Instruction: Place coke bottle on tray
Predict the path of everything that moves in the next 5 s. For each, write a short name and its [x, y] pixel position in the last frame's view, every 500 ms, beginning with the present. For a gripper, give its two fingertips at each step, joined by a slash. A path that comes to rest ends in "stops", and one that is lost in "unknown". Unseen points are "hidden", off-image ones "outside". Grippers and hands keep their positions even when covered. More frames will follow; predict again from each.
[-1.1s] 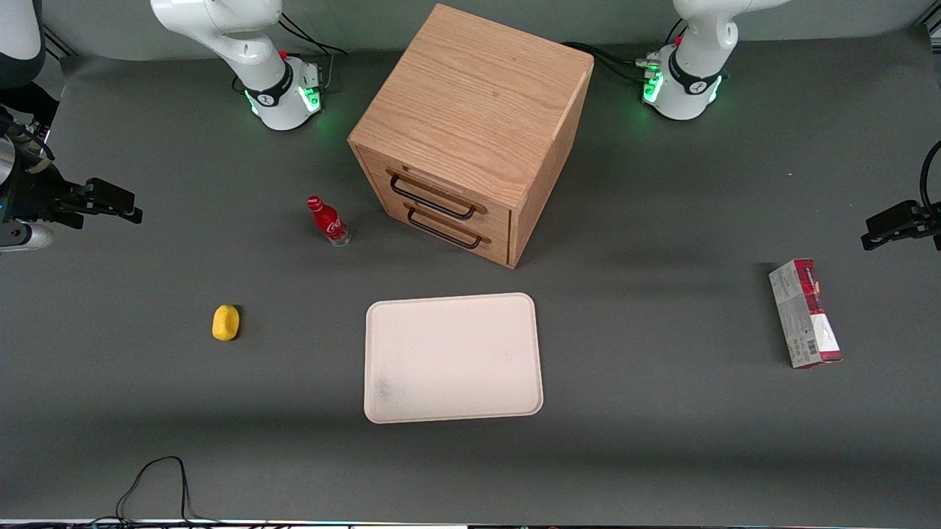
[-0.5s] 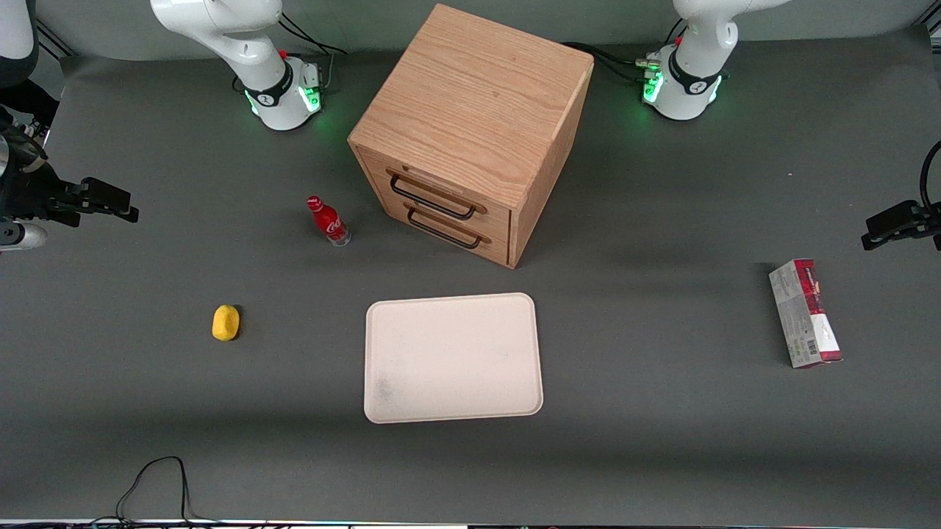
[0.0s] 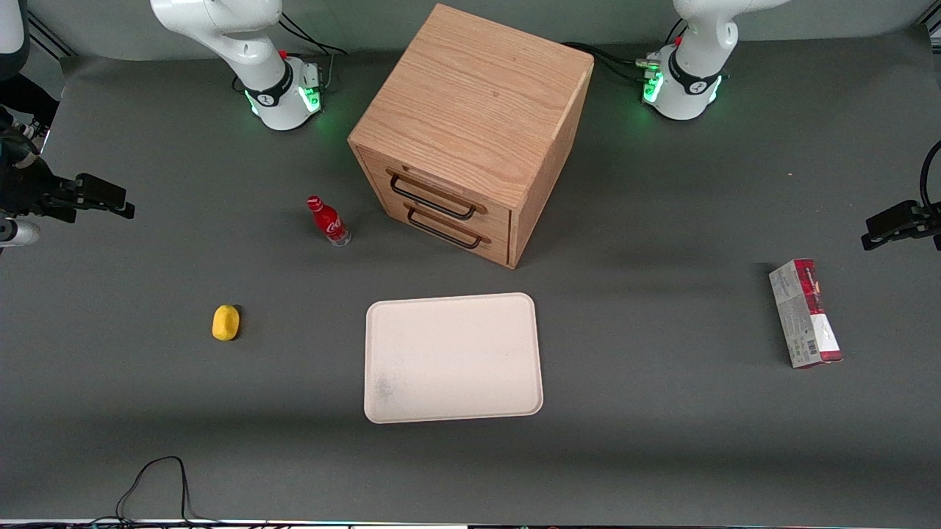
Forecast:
red coke bottle: [329, 222] [329, 222] [329, 222] [329, 222] [329, 222] [329, 222] [329, 222] [329, 222] [329, 222] [325, 220] [295, 216]
gripper: [79, 217]/[132, 213] [182, 183]/[237, 185] [227, 147]/[280, 150] [248, 163]/[296, 165] [269, 192]/[311, 195] [290, 200]/[330, 201] [296, 205]/[335, 207] [300, 207]/[333, 209] [312, 208]/[324, 209] [308, 205]/[321, 206] [260, 190]/[275, 192]

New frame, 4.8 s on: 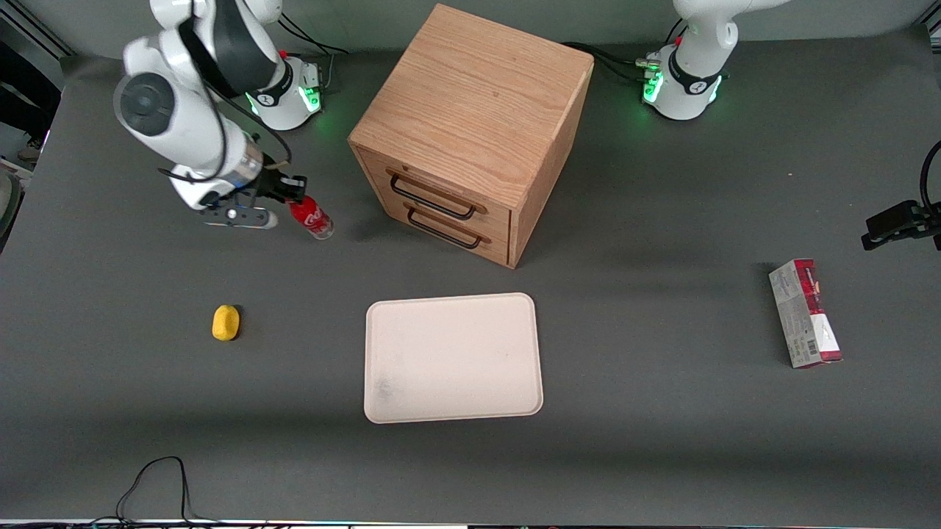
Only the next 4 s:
red coke bottle: [310, 216] [274, 217] [268, 241] [336, 287] [362, 317] [375, 364] [378, 379] stops
gripper: [286, 199]/[300, 199] [230, 186]/[247, 187] [227, 224]/[244, 226] [301, 275]/[317, 278] [336, 304]/[352, 307] [354, 357]/[369, 360] [355, 367]/[369, 371] [350, 366]/[374, 373] [325, 350]/[369, 361]

